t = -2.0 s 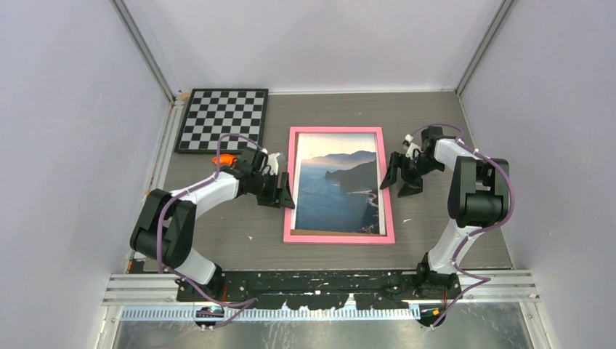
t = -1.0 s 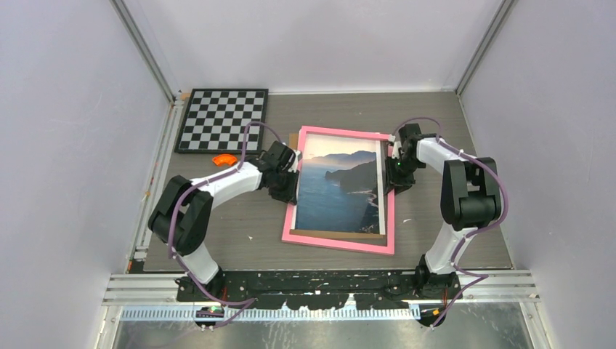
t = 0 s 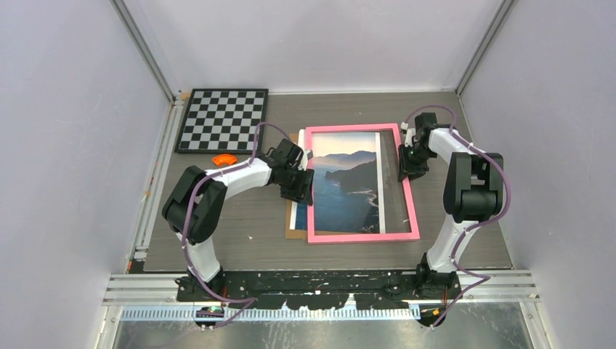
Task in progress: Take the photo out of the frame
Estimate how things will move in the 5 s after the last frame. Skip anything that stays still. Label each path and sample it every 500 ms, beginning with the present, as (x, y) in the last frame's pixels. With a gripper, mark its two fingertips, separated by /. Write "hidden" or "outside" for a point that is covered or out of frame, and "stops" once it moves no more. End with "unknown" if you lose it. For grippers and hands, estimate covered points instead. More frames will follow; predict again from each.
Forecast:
coastal landscape photo: (338, 181) (338, 181) (338, 181) (338, 181) (338, 181) (338, 181) (339, 181) (338, 181) (334, 181) (321, 179) (304, 165)
robot's left gripper: (301, 202)/(312, 203) (301, 198)/(312, 199) (279, 212)/(294, 207) (288, 223)/(302, 219) (291, 222)/(305, 218) (297, 220)/(309, 216) (300, 206)/(311, 201) (304, 199)/(307, 197) (298, 195)/(298, 195) (286, 193)/(287, 193) (281, 188)/(281, 188)
robot's right gripper: (401, 180)/(407, 180) (395, 173)/(413, 174) (352, 182)/(366, 179) (346, 201)/(359, 198) (349, 205)/(361, 203) (349, 206)/(359, 204) (349, 206)/(359, 204) (349, 206)/(359, 204) (353, 196)/(366, 195) (402, 175)/(419, 182) (386, 189)/(400, 195)

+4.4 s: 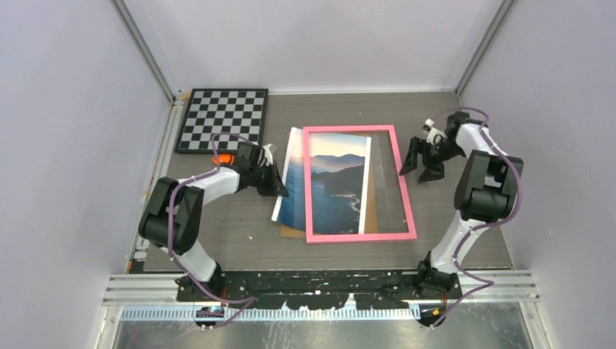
pink picture frame: (354, 181) (347, 180) (340, 178) (333, 176) stops
coastal landscape photo: (323, 180) (306, 167) (288, 154) (271, 141) (301, 134) (320, 141) (319, 169) (322, 182) (323, 185) (323, 177) (323, 173)
robot's left gripper: (287, 194)/(287, 193) (281, 190)/(282, 190) (272, 177)/(272, 177) (264, 125)/(265, 125) (298, 94)/(299, 94) (290, 145)/(290, 145) (282, 168)/(283, 168) (286, 183)/(290, 180) (279, 196)/(287, 195) (291, 204)/(291, 204) (288, 194)/(288, 193)
robot's right gripper: (399, 174)/(417, 181) (388, 188)/(403, 195) (371, 191)/(384, 195) (369, 190)/(382, 194) (369, 181)/(383, 187) (378, 175)/(391, 183) (377, 175)/(389, 182) stops

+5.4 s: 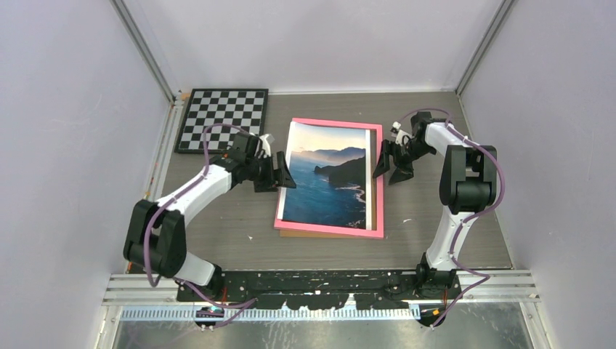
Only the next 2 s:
robot's left gripper: (278, 189)/(295, 185) (260, 190)/(284, 187) (272, 197)/(293, 193) (259, 189)/(281, 186) (204, 146)/(225, 140)
robot's right gripper: (374, 177)/(389, 183) (373, 174)/(390, 178) (358, 176)/(376, 178) (355, 170)/(376, 170) (399, 146)/(421, 148)

